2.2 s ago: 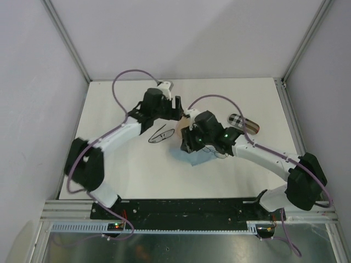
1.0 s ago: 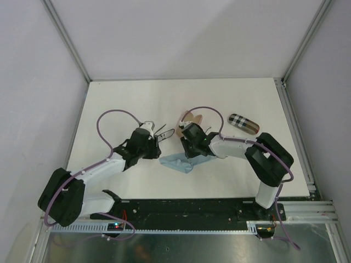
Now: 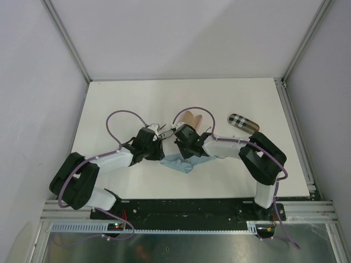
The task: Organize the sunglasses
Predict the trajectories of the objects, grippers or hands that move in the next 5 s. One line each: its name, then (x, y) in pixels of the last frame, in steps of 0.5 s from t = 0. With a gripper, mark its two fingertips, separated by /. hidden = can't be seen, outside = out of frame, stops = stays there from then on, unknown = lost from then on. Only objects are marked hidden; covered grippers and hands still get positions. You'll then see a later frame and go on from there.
light blue cleaning cloth: (178, 163) (178, 163) (178, 163) (178, 163) (178, 163) (178, 163) (178, 163) (176, 157) (179, 152) (181, 154) (178, 158)
robot's left gripper: (158, 155)/(164, 156) (160, 155)/(164, 155) (161, 156)/(164, 156) (157, 158)/(161, 158) (158, 157)/(160, 158) (161, 158)/(162, 158) (162, 158)/(162, 158) (159, 150)/(159, 150) (157, 139)/(157, 139) (155, 141)/(156, 142) (152, 149)/(155, 149)
robot's right gripper: (184, 154)/(184, 154) (185, 153)/(185, 153) (184, 154)/(184, 154) (184, 154)/(184, 154) (184, 154)/(184, 154) (184, 154)/(184, 154) (184, 154)/(184, 154) (179, 145)/(179, 145) (179, 139)/(179, 139) (172, 148)/(172, 148) (172, 147)/(172, 147)

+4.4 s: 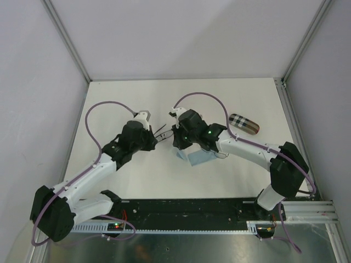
robot's left gripper: (156, 141)/(156, 141) (152, 146)/(155, 147) (152, 151)/(159, 151) (159, 149)/(166, 150) (168, 146)/(175, 148) (177, 147)/(178, 147) (174, 148)/(174, 148) (165, 140)/(166, 141) (166, 147)/(173, 149) (169, 148)/(175, 150) (177, 148)/(177, 148)
robot's right gripper: (174, 145)/(174, 145) (171, 149)/(171, 149) (182, 143)/(182, 143) (186, 141)/(186, 141) (189, 143)/(189, 143) (189, 142)/(189, 142) (190, 142)/(190, 142) (185, 142)/(185, 142) stops

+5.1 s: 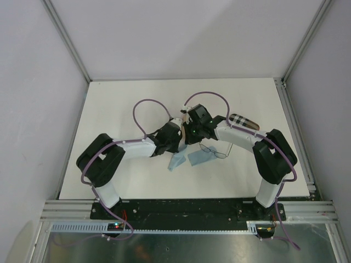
light blue cleaning cloth: (177, 158) (176, 154) (175, 153) (167, 153) (168, 154) (168, 157) (168, 159) stops
robot's left gripper: (177, 148)/(177, 148) (170, 145)/(170, 145) (163, 145)/(163, 145) (156, 140)/(156, 140) (154, 146)/(154, 146) (154, 151)/(154, 151) (155, 154)/(155, 154) (155, 157)/(157, 157) (155, 157)/(157, 158) (149, 155)/(155, 155) (150, 154)/(155, 154)
robot's right gripper: (186, 143)/(186, 143) (187, 142)/(187, 142) (185, 141)/(185, 141) (179, 139)/(179, 139) (177, 143)/(177, 143) (177, 148)/(177, 148) (179, 154)/(179, 154) (179, 157)/(180, 157) (176, 156)/(178, 155) (178, 151)/(182, 149) (180, 152)/(184, 150)

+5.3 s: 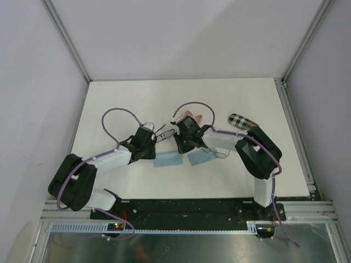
light blue cleaning cloth: (168, 159) (168, 159) (168, 159) (169, 155) (175, 149) (181, 140) (185, 135) (189, 130) (189, 127) stops
robot's left gripper: (150, 154)/(154, 154) (150, 154)/(154, 154) (156, 153)/(156, 153) (159, 147)/(159, 147) (163, 147)/(163, 147) (171, 140)/(171, 140) (178, 134)/(178, 134) (181, 132)/(181, 132) (183, 131)/(183, 131) (182, 130)/(182, 130) (178, 130)/(178, 130)
robot's right gripper: (179, 152)/(181, 151) (179, 152)/(179, 152) (179, 152)/(179, 152) (180, 147)/(180, 147) (184, 138)/(184, 138) (188, 129)/(188, 129) (191, 125)/(191, 125) (194, 118)/(194, 118) (192, 115)/(192, 115) (191, 114)/(191, 114) (189, 114)/(189, 114)

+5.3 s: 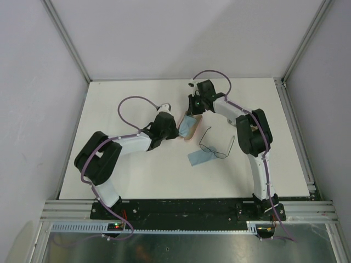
robot's left gripper: (178, 131)/(178, 131) (177, 132)/(177, 132) (176, 132)/(176, 132) (176, 132)/(176, 132) (177, 132)/(177, 132) (177, 127)/(178, 127) (182, 120)/(186, 120) (180, 126)/(183, 126) (180, 123)/(183, 124) (168, 116)/(183, 120) (158, 121)/(173, 128)
robot's right gripper: (188, 115)/(188, 115) (187, 114)/(187, 114) (188, 114)/(188, 114) (188, 113)/(190, 113) (191, 109)/(200, 108) (201, 111)/(212, 113) (203, 116)/(211, 118) (203, 116)/(211, 117) (202, 115)/(211, 117) (200, 116)/(209, 117) (199, 115)/(208, 116)

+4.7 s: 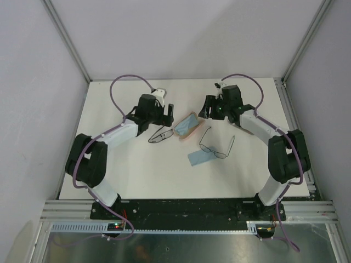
robot's left gripper: (158, 116)/(173, 120) (158, 125)/(172, 133) (157, 127)/(170, 135) (158, 131)/(168, 137) (158, 131)/(164, 134) (156, 116)/(167, 120) (154, 123)/(168, 128) (158, 128)/(165, 130) (159, 132)/(165, 134) (161, 135)/(164, 136) (163, 131)/(166, 132)

